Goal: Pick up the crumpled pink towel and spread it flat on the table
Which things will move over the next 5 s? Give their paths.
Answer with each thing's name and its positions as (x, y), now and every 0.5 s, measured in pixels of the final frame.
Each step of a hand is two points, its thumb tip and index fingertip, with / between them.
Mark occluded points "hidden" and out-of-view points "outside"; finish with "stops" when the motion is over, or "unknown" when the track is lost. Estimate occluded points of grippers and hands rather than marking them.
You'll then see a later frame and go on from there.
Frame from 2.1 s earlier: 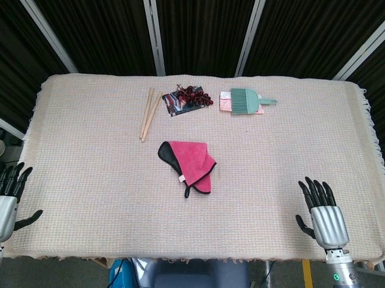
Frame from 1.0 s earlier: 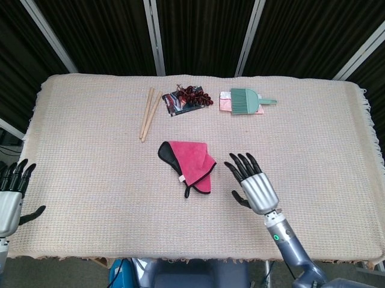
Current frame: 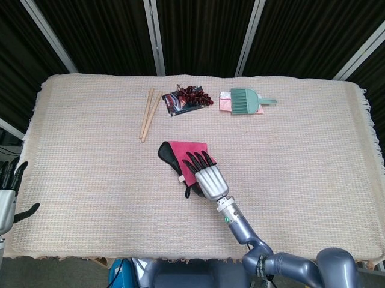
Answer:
left robot hand: (39, 205)/(27, 162) (40, 205)/(29, 163) (43, 206)/(32, 164) (42, 206)/(32, 164) (43, 207)/(33, 165) (46, 207)/(36, 165) (46, 208)/(36, 166) (47, 208)/(37, 166) (47, 208)/(37, 166) (49, 208)/(40, 167) (51, 209)/(42, 168)
right robot hand: (192, 186)/(183, 160) (189, 187)/(180, 161) (190, 188)/(181, 164) (190, 186)/(183, 161) (194, 185)/(187, 158) (197, 184)/(190, 159) (197, 187)/(189, 162) (190, 185)/(184, 161) (188, 180)/(183, 152) (188, 177)/(185, 149) (186, 177)/(186, 157)

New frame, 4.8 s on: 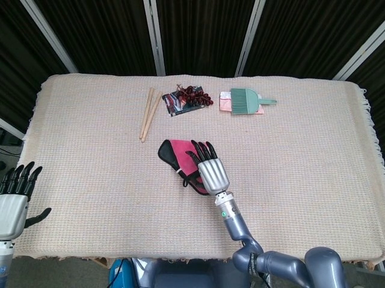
pink towel with black trim: (188, 161) (188, 161) (188, 162) (189, 162) (191, 161) (194, 148) (197, 136) (198, 129) stops
left robot hand: (51, 209)/(42, 167) (51, 209)/(42, 168) (51, 209)/(42, 168) (50, 209)/(41, 168) (51, 207)/(41, 165) (68, 190)/(59, 148) (98, 159)/(91, 123) (123, 139)/(119, 112) (146, 137)/(143, 119) (165, 141)/(162, 127) (170, 141)/(168, 131)
right robot hand: (189, 178)/(186, 152) (183, 175)/(186, 162) (180, 172)/(186, 167) (190, 168)/(191, 163) (199, 150)/(196, 143) (199, 125)/(194, 110) (200, 115)/(197, 101) (201, 111)/(199, 97) (201, 113)/(199, 99) stops

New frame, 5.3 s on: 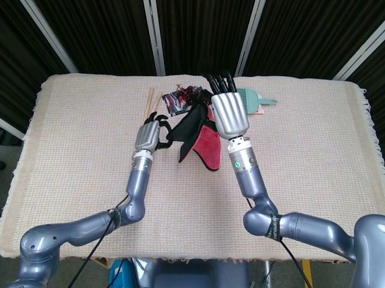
pink towel with black trim: (199, 132) (199, 134) (196, 131) (197, 122) (206, 117) (215, 117) (211, 130) (202, 144) (201, 150) (202, 155) (202, 159)
left robot hand: (171, 139)/(170, 133) (171, 139)/(170, 133) (170, 126)/(171, 118) (172, 110)/(172, 101) (180, 102)/(180, 92) (189, 105)/(190, 95) (182, 132)/(183, 123) (168, 157)/(169, 152) (163, 169)/(164, 164) (164, 176)/(165, 172) (164, 184)/(165, 180)
right robot hand: (201, 115)/(200, 102) (207, 115)/(205, 101) (216, 114)/(214, 103) (229, 110)/(227, 99) (240, 102)/(239, 91) (246, 101)/(245, 90) (244, 127)/(243, 118) (241, 146)/(240, 141) (240, 157)/(239, 152) (241, 163)/(240, 159) (243, 171)/(242, 167)

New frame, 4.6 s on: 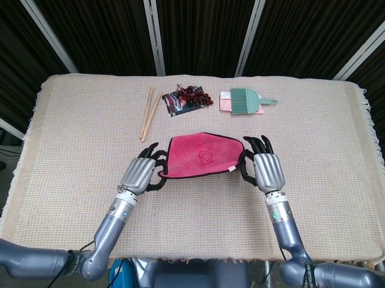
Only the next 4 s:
pink towel with black trim: (202, 155) (202, 159) (202, 164) (201, 168) (201, 171) (201, 175) (201, 182) stops
left robot hand: (165, 178)/(166, 173) (163, 185)/(164, 181) (162, 192)/(163, 188) (161, 197)/(162, 193) (163, 204)/(164, 200) (166, 211)/(167, 206) (165, 223)/(173, 196) (142, 214)/(149, 179) (73, 212)/(67, 171)
right robot hand: (242, 164)/(241, 160) (244, 173)/(242, 168) (245, 181)/(244, 177) (246, 188)/(244, 184) (247, 194)/(245, 189) (246, 199)/(245, 195) (244, 207)/(242, 181) (258, 205)/(257, 174) (288, 209)/(290, 175)

